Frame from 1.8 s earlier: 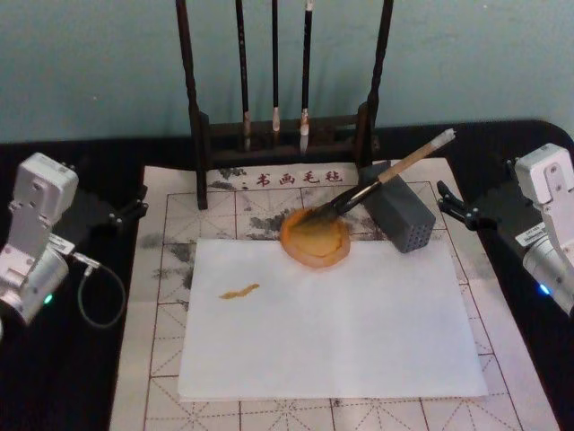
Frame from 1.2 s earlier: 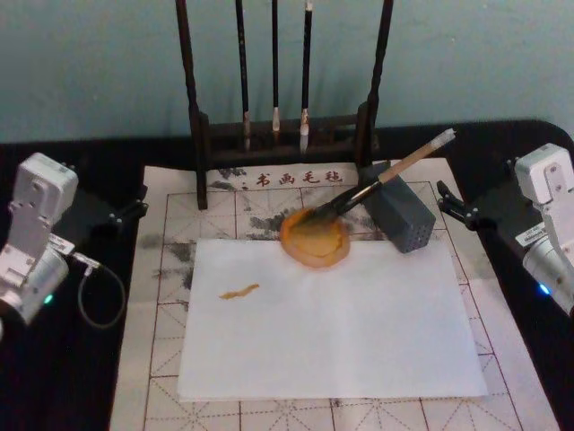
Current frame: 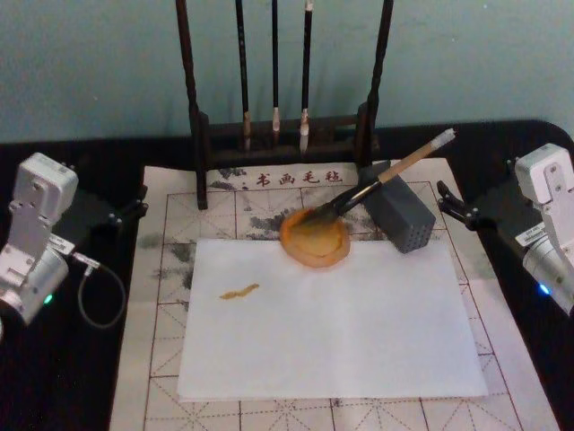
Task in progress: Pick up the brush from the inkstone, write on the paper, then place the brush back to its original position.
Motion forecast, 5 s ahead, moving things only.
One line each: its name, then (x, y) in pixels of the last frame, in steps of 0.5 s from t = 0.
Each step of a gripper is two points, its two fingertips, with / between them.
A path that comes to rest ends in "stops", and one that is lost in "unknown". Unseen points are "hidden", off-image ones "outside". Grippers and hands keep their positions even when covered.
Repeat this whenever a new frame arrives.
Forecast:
robot's right gripper: (442, 183)/(494, 154) (442, 183)/(494, 154) (440, 184)/(491, 158) (424, 190)/(469, 177) (419, 170)/(457, 177) (408, 157)/(440, 175) (396, 145)/(425, 166) (396, 141)/(423, 165) (395, 139)/(422, 164) (396, 140)/(421, 163) (402, 146)/(415, 157)

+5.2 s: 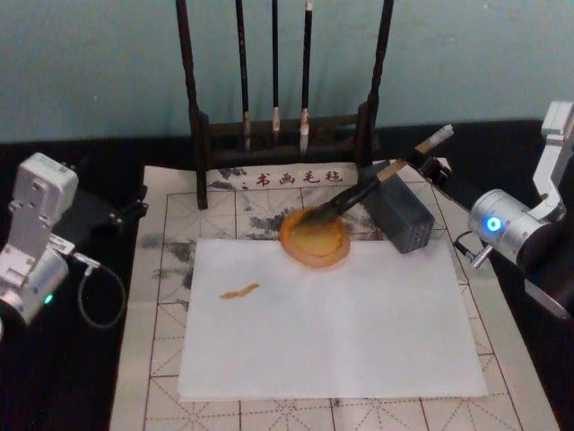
large calligraphy brush with wooden handle: (369, 184) (369, 183) (370, 179) (372, 167) (376, 162) (381, 156) (378, 155) (347, 176) (317, 206) (295, 226) (283, 225)
robot's right gripper: (405, 148)/(413, 156) (407, 150)/(412, 155) (405, 141)/(411, 146) (404, 126)/(410, 129) (407, 116)/(414, 118) (415, 110)/(423, 112) (405, 111)/(413, 110) (362, 133)/(370, 129) (331, 164)/(339, 157) (306, 188)/(314, 180) (290, 188)/(298, 179)

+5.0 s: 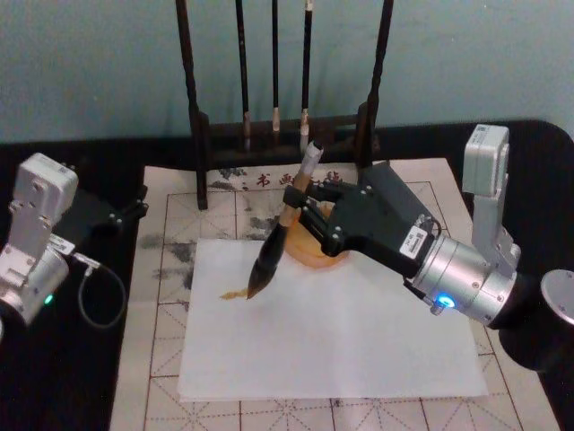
large calligraphy brush with wooden handle: (283, 225) (278, 227) (275, 230) (275, 232) (280, 241) (292, 250) (307, 236) (323, 207) (339, 179) (354, 167) (362, 168)
robot's right gripper: (290, 188)/(298, 179) (284, 188)/(291, 179) (281, 192)/(289, 183) (280, 194)/(287, 185) (284, 204)/(292, 195) (296, 221)/(303, 211) (306, 227)/(313, 216) (319, 203)/(326, 193) (347, 142)/(355, 136) (381, 115)/(388, 115) (388, 120)/(395, 123)

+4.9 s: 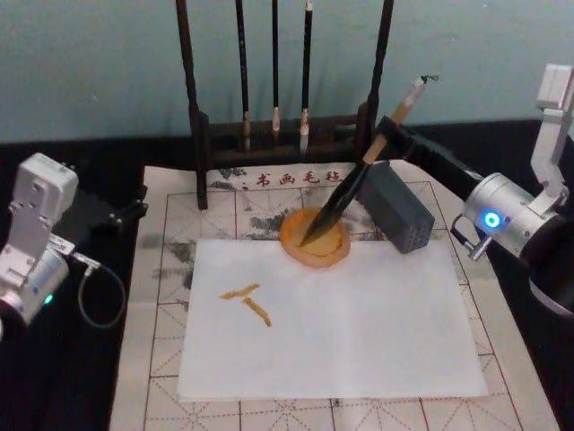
large calligraphy brush with wooden handle: (361, 168) (366, 167) (369, 167) (368, 172) (367, 175) (367, 178) (367, 181) (368, 184) stops
robot's right gripper: (386, 121)/(393, 123) (400, 119)/(406, 124) (405, 126)/(411, 133) (403, 132)/(409, 139) (403, 136)/(408, 142) (408, 140)/(413, 147) (407, 145)/(412, 152) (407, 146)/(412, 153) (404, 141)/(414, 155) (398, 133)/(419, 162) (398, 134)/(423, 166)

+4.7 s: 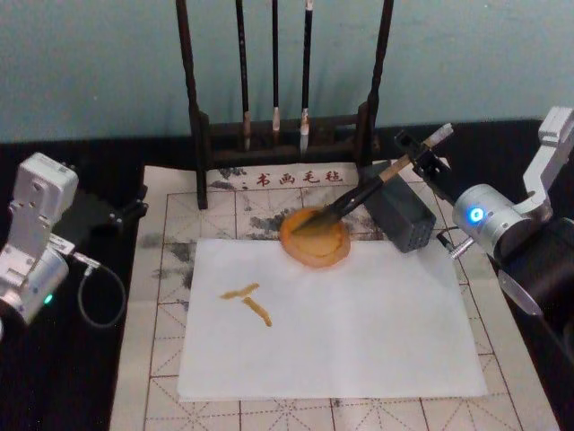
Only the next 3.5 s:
robot's right gripper: (396, 132)/(421, 164) (403, 142)/(429, 173) (415, 167)/(451, 182) (398, 194)/(450, 181) stops

